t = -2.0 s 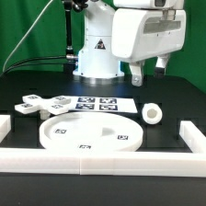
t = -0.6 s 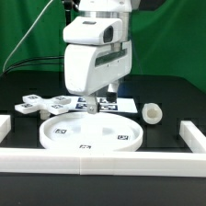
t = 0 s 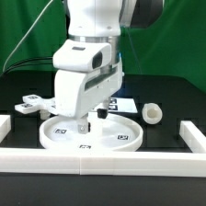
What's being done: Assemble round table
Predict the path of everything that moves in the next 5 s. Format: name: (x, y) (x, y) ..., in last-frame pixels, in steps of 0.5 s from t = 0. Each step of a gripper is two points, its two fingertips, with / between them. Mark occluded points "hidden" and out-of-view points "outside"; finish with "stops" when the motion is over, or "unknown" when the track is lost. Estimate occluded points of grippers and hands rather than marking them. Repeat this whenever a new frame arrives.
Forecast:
white round tabletop: (91, 133) (91, 133) (91, 133) (106, 135) (124, 137) (136, 138) stops
gripper: (85, 131)/(100, 119) (83, 138)/(98, 125) (86, 136)/(96, 127) (87, 136)/(96, 127) (121, 141)/(128, 132) (133, 142)/(139, 133) (125, 129)/(137, 117) (129, 105)/(145, 99) (128, 105)/(148, 99) (138, 103)/(168, 101) (137, 105)/(168, 105)

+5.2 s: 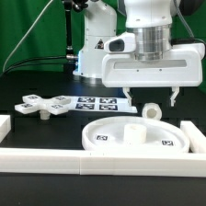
white cylindrical table leg: (152, 113) (152, 113) (152, 113) (152, 113) (152, 110) (153, 97) (152, 87) (156, 80) (155, 89) (152, 93) (145, 96)
gripper: (136, 106)/(167, 106) (135, 110)/(165, 110) (136, 110)/(166, 111) (135, 115)/(165, 115) (143, 117)/(161, 117) (144, 100)/(162, 100) (143, 91)/(162, 90) (145, 85)/(166, 83) (144, 91)/(165, 88) (142, 90)/(164, 88) (136, 82)/(159, 82)

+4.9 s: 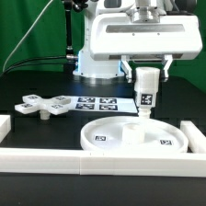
white cylindrical table leg: (146, 92) (141, 100) (136, 102) (135, 104) (136, 106) (136, 107) stops
gripper: (137, 85)/(159, 85) (134, 90)/(156, 90) (124, 92)/(147, 92) (127, 92)/(149, 92) (126, 93)/(148, 93) (126, 100)/(148, 100) (120, 99)/(154, 99) (119, 88)/(154, 88) (122, 97)/(156, 95) (121, 99)/(155, 95) (119, 100)/(153, 95)

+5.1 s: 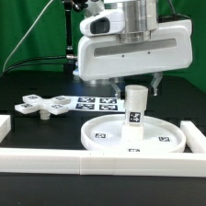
gripper: (122, 99)/(150, 96) (125, 98)/(147, 97) (127, 97)/(147, 98) (130, 96)/(143, 99) (134, 96)/(141, 101) (128, 96)/(148, 102) (122, 99)/(154, 99) (120, 101)/(154, 97) (116, 104)/(149, 97) (119, 106)/(145, 95) (127, 106)/(144, 95)

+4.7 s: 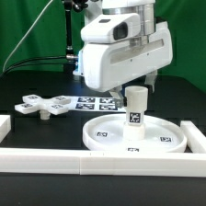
gripper: (123, 106)/(146, 95) (129, 106)/(144, 95) (131, 106)/(139, 96) (129, 104)/(139, 97) (126, 103)/(144, 98) (125, 100)/(146, 98) (128, 99)/(147, 101) (124, 98)/(157, 101) (123, 100)/(158, 98) (126, 109)/(154, 101) (127, 110)/(147, 100)

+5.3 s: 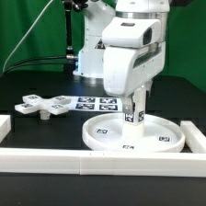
gripper: (130, 111)/(143, 100) (132, 112)/(137, 100) (132, 110)/(136, 102) (128, 109)/(139, 103) (126, 108)/(144, 105) (126, 107)/(147, 106) (126, 106)/(147, 108) (128, 105)/(147, 108) (118, 107)/(153, 109) (117, 109)/(150, 106) (117, 110)/(145, 104)

